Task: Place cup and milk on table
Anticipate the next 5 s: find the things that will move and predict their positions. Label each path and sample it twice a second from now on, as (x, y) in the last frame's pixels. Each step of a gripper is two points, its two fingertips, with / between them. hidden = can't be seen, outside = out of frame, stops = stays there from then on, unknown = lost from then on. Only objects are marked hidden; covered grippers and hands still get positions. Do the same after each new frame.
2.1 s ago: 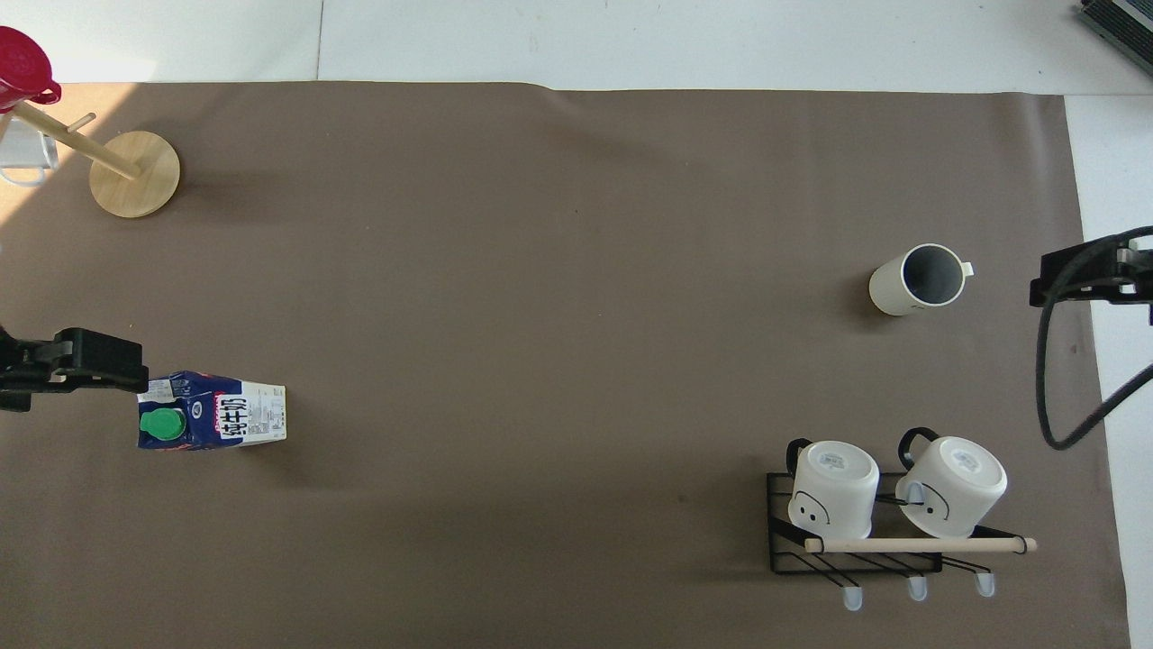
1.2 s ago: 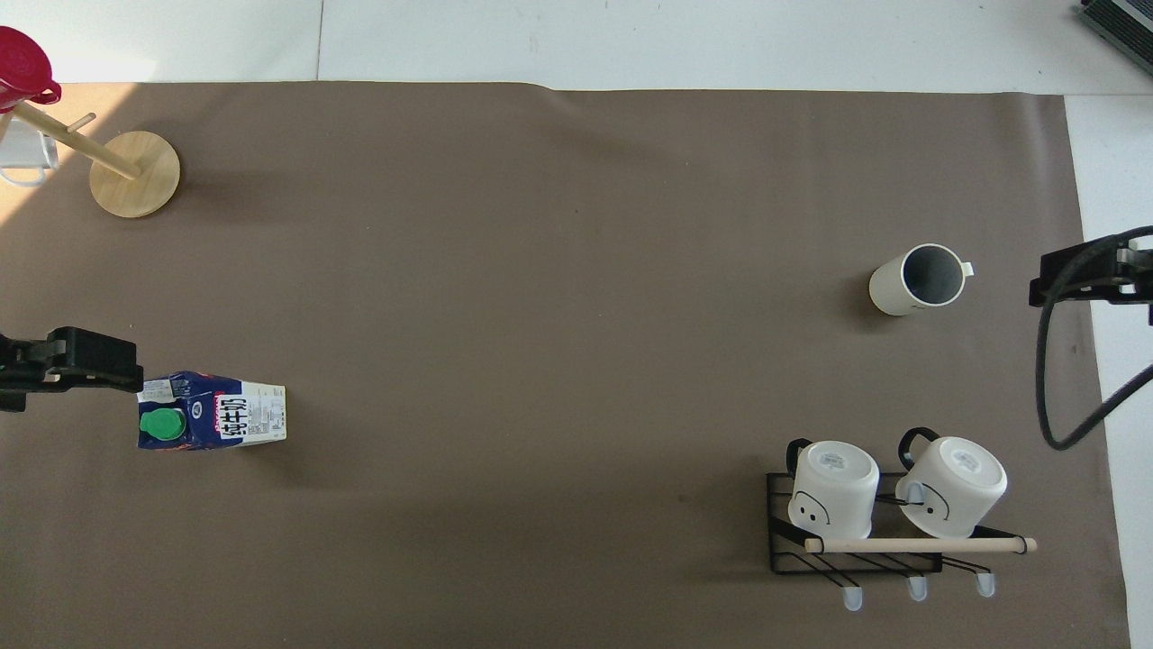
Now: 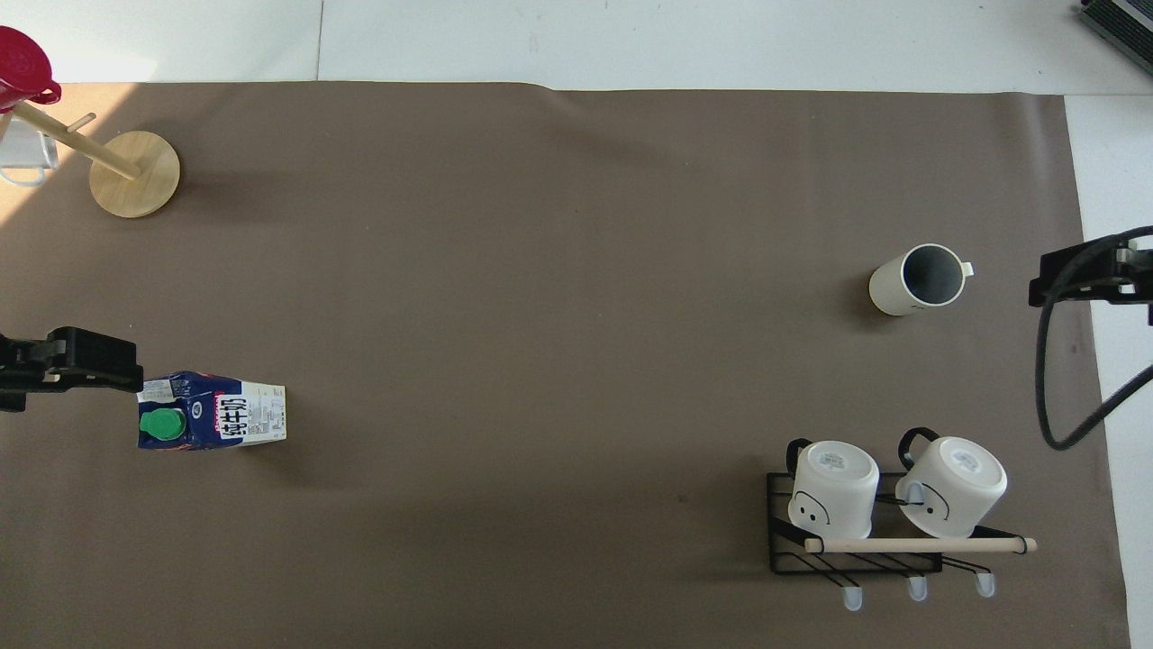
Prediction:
robot's left gripper: (128, 375)/(17, 395) (128, 375)/(17, 395) (128, 375)/(17, 395) (128, 375)/(17, 395) (128, 375)/(17, 395) (128, 375)/(17, 395) (127, 375)/(16, 394) (110, 369)/(0, 373) (111, 382)/(5, 377) (125, 388)/(22, 383) (156, 389)/(59, 384)
robot's right gripper: outside/(1042, 293) outside/(1042, 292) outside/(1051, 288) outside/(1057, 287) outside/(1051, 268) (1130, 225)/(1028, 213) (1051, 206)/(964, 197) (984, 243)/(909, 235) (946, 275)/(878, 268) (927, 283)/(871, 280) (910, 285)/(884, 285)

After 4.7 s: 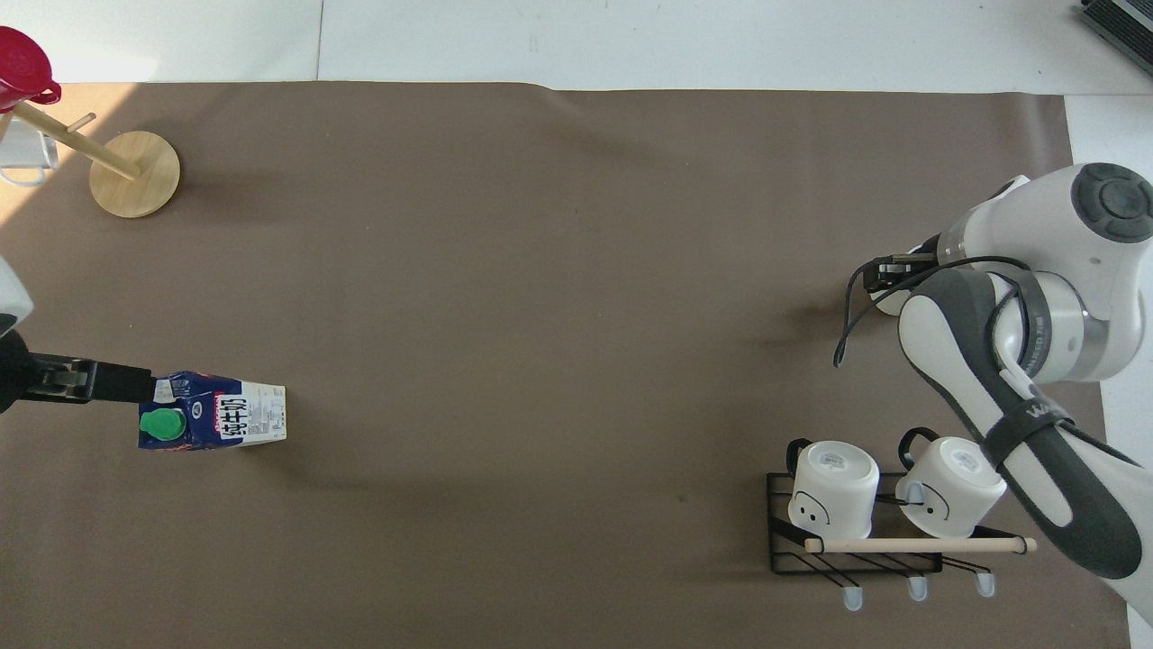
white cup with grey interior: (919, 279) (920, 278) (918, 276) (884, 268) (775, 281) hidden hidden hidden hidden hidden hidden
blue milk carton with green cap: (211, 411) (211, 411) (211, 411) (211, 411) (211, 411) (211, 411) (207, 411) (204, 411) (206, 404) (235, 397) (278, 390)
robot's left gripper: (138, 384)/(38, 379) (163, 401)/(69, 396) (179, 401)/(88, 397) (192, 404)/(106, 398) (197, 409)/(115, 402) (205, 410)/(125, 404) (197, 409)/(142, 404) (194, 408)/(150, 405) (182, 405)/(138, 403) (229, 393)/(184, 394) (267, 386)/(222, 389)
robot's right gripper: (919, 285)/(873, 283) (899, 285)/(896, 285) (897, 279)/(894, 279) (860, 268)/(857, 267) (752, 283)/(748, 283) (658, 305)/(655, 304) (579, 348)/(576, 347) (519, 368)/(516, 367) (523, 380)/(520, 379) (533, 393)/(526, 392) (556, 397)/(499, 387)

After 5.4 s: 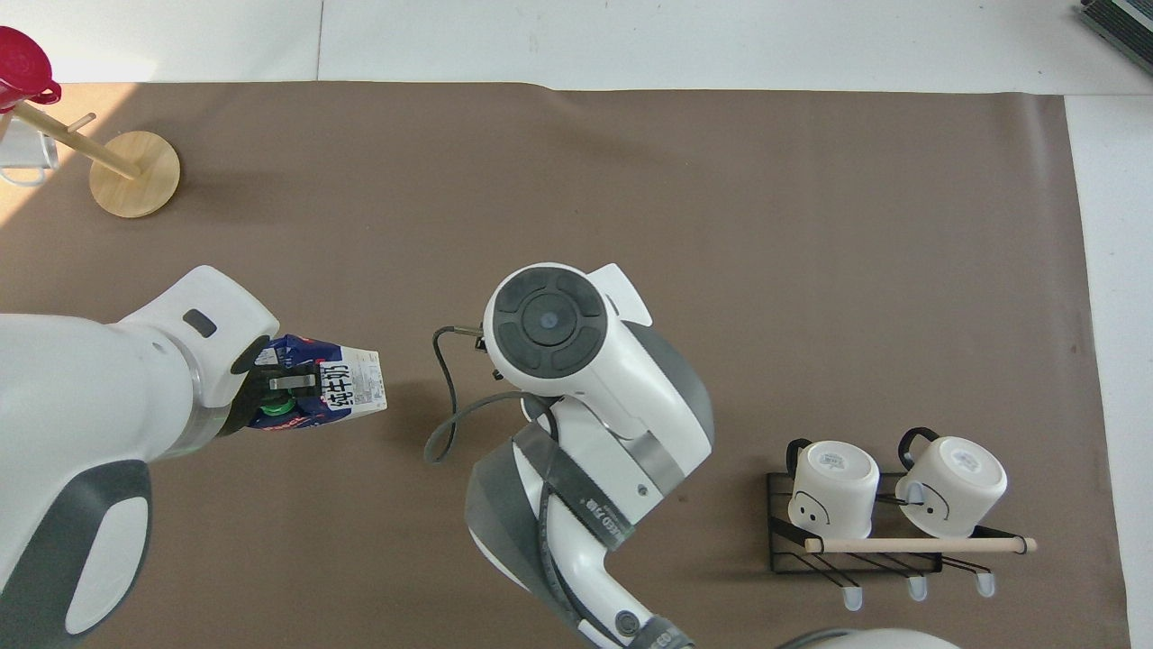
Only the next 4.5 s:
blue milk carton with green cap: (312, 382) (367, 388) (432, 411) (452, 411) stops
robot's left gripper: (304, 377)/(259, 382) (358, 381)/(314, 386) (424, 403)/(385, 407) (449, 399)/(413, 403) (445, 401)/(410, 405) (446, 399)/(412, 403) (460, 397)/(395, 405) (460, 385)/(378, 394) (345, 352)/(249, 352) (219, 339)/(117, 338)
robot's right gripper: (585, 366)/(512, 349) (738, 293)/(659, 262) (941, 286)/(846, 262) (1070, 305)/(963, 288) (1100, 313)/(990, 299) (1114, 316)/(1004, 305) stops

